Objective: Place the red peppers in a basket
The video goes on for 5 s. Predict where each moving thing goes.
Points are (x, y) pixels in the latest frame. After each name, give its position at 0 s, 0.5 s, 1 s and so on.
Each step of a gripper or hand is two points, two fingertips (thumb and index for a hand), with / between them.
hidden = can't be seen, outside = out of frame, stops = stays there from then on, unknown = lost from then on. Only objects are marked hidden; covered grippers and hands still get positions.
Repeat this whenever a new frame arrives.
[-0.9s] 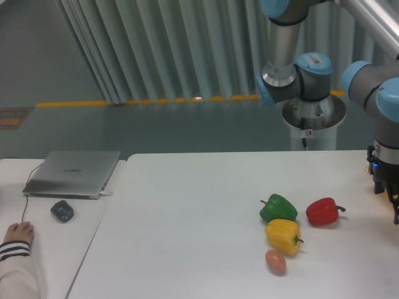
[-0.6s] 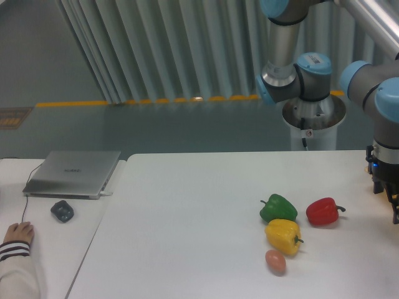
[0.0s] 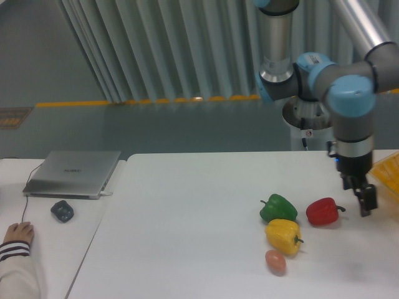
red bell pepper: (323, 212) (323, 212) (323, 212) (323, 212) (323, 212) (330, 206) (347, 194) (364, 182) (398, 157) (398, 188) hidden
human hand: (32, 229)/(28, 222) (32, 229)/(28, 222) (32, 229)/(28, 222) (31, 228)/(26, 221) (29, 226)/(25, 219) (28, 226)/(24, 219) outside outside outside (24, 229)/(17, 221) outside
gripper: (367, 212)/(349, 189) (330, 205)/(319, 179) (316, 206)/(308, 180) (321, 211)/(313, 186) (327, 218)/(319, 192) (329, 223)/(321, 199) (331, 213)/(329, 206) (371, 180)/(367, 173) outside outside outside

